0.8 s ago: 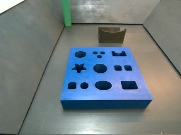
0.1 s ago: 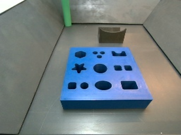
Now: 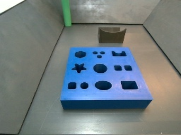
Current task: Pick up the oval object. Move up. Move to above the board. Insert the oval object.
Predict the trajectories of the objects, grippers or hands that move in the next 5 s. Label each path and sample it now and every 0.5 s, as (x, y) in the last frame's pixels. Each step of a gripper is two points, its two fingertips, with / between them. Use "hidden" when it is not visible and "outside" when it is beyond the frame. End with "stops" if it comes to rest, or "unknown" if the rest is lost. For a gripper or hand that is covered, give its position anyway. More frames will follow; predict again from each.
green oval peg: (66, 12) (66, 12) (66, 12) (67, 12) (67, 12) (67, 12) (68, 11) (67, 8) (68, 5) (68, 2) (69, 2)
gripper: outside outside (72, 1)/(59, 3) (71, 5)/(59, 7) (69, 5)/(63, 6) (69, 5)/(63, 6) (69, 5)/(64, 6) outside outside outside outside

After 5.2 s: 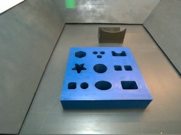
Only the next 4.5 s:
green oval peg: (70, 2) (73, 3) (79, 4) (87, 6) (92, 10) (104, 22) (107, 39) (105, 52) (106, 57) (97, 64)
blue board with shaped holes: (104, 78) (104, 78) (104, 78) (104, 78) (104, 78) (104, 78) (104, 78) (104, 78) (104, 78) (98, 79)
gripper: outside outside outside outside outside outside (113, 32)/(96, 34) (113, 39)/(97, 42) (116, 45)/(100, 47) (102, 57)/(87, 59)

